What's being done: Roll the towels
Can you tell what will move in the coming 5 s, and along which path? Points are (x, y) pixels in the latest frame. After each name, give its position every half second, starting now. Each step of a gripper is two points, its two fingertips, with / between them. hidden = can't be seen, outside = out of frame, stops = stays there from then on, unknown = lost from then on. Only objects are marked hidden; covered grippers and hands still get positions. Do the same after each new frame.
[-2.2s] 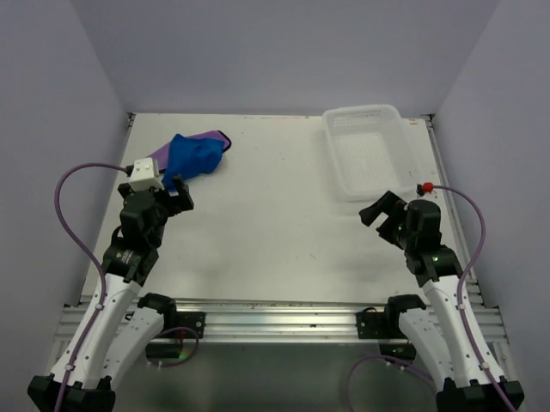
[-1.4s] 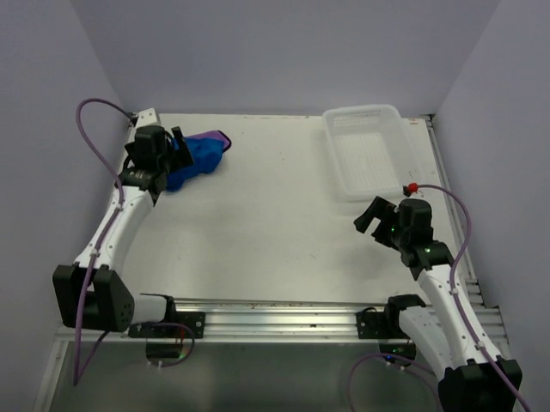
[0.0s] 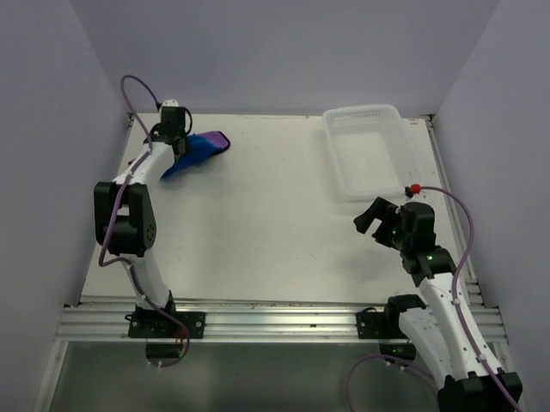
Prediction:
blue towel: (188, 154) (176, 117) (186, 130) (229, 204) (272, 270) (274, 267) (274, 267) (274, 267) (274, 267) (274, 267) (272, 261)
robot's left gripper: (177, 151)/(177, 151) (159, 97)/(159, 97) (175, 117)/(175, 117) (229, 203)/(229, 203) (282, 261)/(282, 261) (269, 249)/(293, 260) (241, 249)/(257, 252) (238, 250)/(253, 252) (246, 255)/(256, 257) (251, 263)/(251, 263) (255, 243)/(255, 243)
robot's right gripper: (356, 219)/(380, 230) (355, 220)/(380, 231) (354, 223)/(379, 233) (349, 221)/(373, 227) (347, 226)/(371, 231) (342, 235)/(363, 238) (325, 247)/(341, 246) (324, 250)/(340, 250) (324, 250)/(339, 250) (322, 251)/(336, 251) (306, 258)/(318, 255)

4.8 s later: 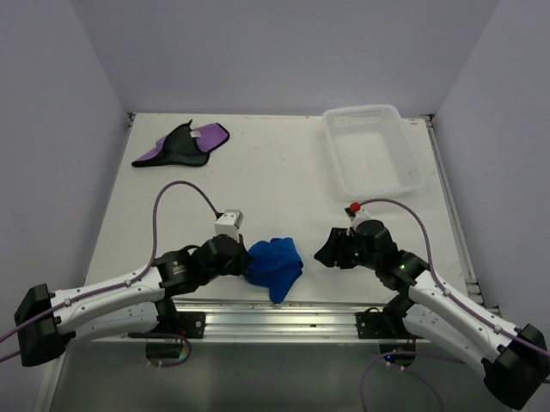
blue towel: (273, 266) (270, 255) (269, 255) (263, 239) (257, 223) (262, 230) (270, 243) (277, 256) stops
robot's left gripper: (251, 258)/(251, 258) (255, 242)/(255, 242) (254, 243)/(254, 243) (251, 242)/(251, 242) (227, 196)/(227, 196) (206, 197)/(206, 197) (214, 238)/(229, 237) (229, 224)/(251, 224) (229, 219)/(247, 217) (232, 223)/(247, 221) (216, 229)/(235, 226)
robot's right gripper: (315, 255)/(327, 255) (295, 271)/(307, 265) (290, 266)/(301, 261) (290, 255)/(290, 255) (283, 199)/(283, 199) (287, 185)/(287, 185) (322, 235)/(322, 235) (330, 266)/(330, 266) stops

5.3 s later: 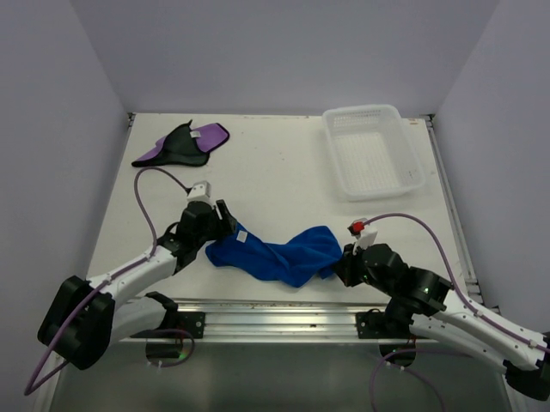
blue towel: (278, 257) (278, 257) (278, 257) (276, 255) (260, 236) (245, 176) (253, 203) (255, 224) (253, 232) stops
robot's left gripper: (218, 224)/(235, 221) (227, 226)/(240, 225) (233, 228)/(235, 228) (230, 225)/(230, 225) (215, 194)/(215, 194) (165, 120)/(165, 120) (161, 190)/(161, 190) (167, 213)/(167, 213) (168, 217)/(168, 217) stops
robot's right gripper: (332, 266)/(332, 266) (332, 266)/(332, 266) (332, 266)/(332, 266) (332, 266)/(332, 266) (327, 242)/(327, 242) (315, 151)/(315, 151) (318, 219)/(319, 219) (299, 225)/(314, 219) (320, 259)/(329, 255) (319, 259)/(329, 256) (321, 260)/(322, 260)

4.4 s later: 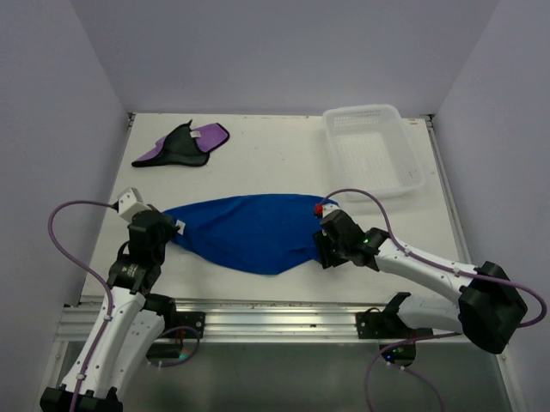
blue towel: (253, 232) (253, 232) (253, 228) (252, 218) (254, 208) (269, 197) (267, 194) (260, 197) (259, 215) (261, 203) (259, 184)
white plastic basket: (373, 151) (373, 151) (373, 151) (373, 151) (373, 151) (388, 149) stops
robot's left gripper: (168, 217)/(168, 217) (170, 218)/(170, 218) (173, 215)/(173, 215) (180, 179)/(180, 179) (208, 164)/(208, 164) (227, 158)/(227, 158) (220, 157)/(220, 157) (171, 159)/(171, 159) (141, 176)/(141, 176) (167, 169)/(167, 169) (152, 134)/(152, 134)
robot's right gripper: (320, 260)/(330, 256) (321, 260)/(323, 259) (321, 245)/(321, 245) (310, 185)/(310, 185) (310, 167)/(310, 167) (342, 166)/(342, 166) (343, 176)/(343, 176) (354, 166)/(354, 166) (380, 185)/(380, 185) (355, 165)/(355, 165) (353, 125)/(353, 125)

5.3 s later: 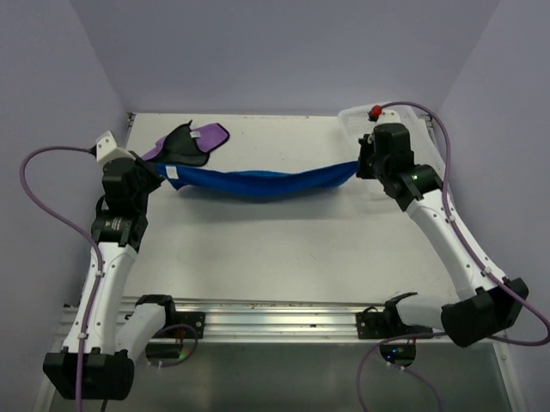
blue towel: (259, 181) (258, 194) (257, 207) (259, 214) (266, 213) (264, 238) (264, 246) (265, 232) (265, 221) (265, 227) (265, 233)
robot's left gripper: (153, 165)/(153, 165) (145, 186)/(145, 186) (155, 187)/(155, 187) (167, 166)/(167, 166) (149, 167)/(149, 167) (135, 187)/(135, 187) (169, 195)/(169, 195) (175, 173)/(175, 173) (172, 183)/(172, 183) (168, 193)/(168, 193) (167, 204)/(167, 204)
robot's right gripper: (360, 161)/(360, 161) (379, 171)/(379, 171) (361, 180)/(361, 180) (351, 152)/(351, 152) (362, 176)/(362, 176) (390, 195)/(390, 195) (363, 192)/(363, 192) (354, 167)/(354, 167) (355, 179)/(355, 179) (361, 195)/(361, 195) (362, 212)/(362, 212)

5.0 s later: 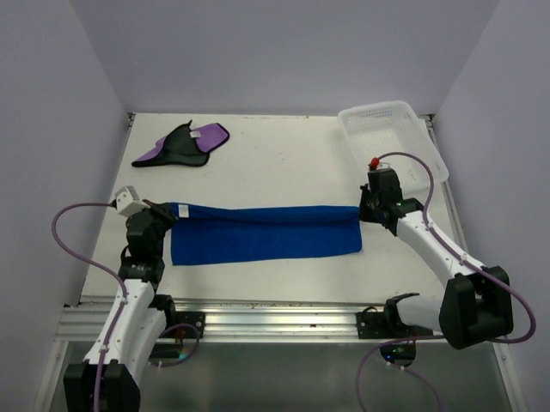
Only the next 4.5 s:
robot's left gripper: (167, 204)/(167, 204) (168, 208)/(168, 208) (170, 209)/(170, 209) (176, 212)/(176, 212) (176, 213)/(176, 213) (175, 222)/(175, 222) (173, 228)/(173, 228) (168, 228)/(176, 221) (144, 179)/(158, 169) (125, 199)/(141, 189)
robot's right gripper: (362, 213)/(362, 213) (364, 228)/(364, 228) (363, 239)/(365, 239) (359, 239)/(368, 241) (355, 231)/(367, 233) (286, 219)/(297, 216) (233, 225)/(242, 220) (212, 226)/(219, 220) (205, 232)/(212, 223) (182, 248)/(189, 234)

